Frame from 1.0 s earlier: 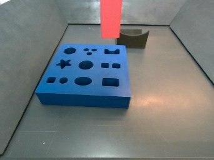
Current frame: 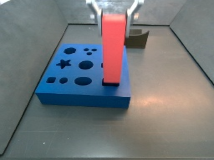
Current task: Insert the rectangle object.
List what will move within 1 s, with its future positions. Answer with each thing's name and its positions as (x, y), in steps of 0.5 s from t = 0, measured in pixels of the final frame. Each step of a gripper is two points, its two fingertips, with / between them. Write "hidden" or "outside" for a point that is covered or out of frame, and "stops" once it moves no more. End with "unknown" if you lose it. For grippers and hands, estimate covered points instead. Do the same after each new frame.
red rectangular peg: (113, 49) (111, 57) (117, 73)
blue shape-sorting board: (86, 73) (86, 73) (90, 76)
robot gripper: (101, 36)/(127, 37) (99, 47)/(124, 48) (106, 63)/(129, 64)

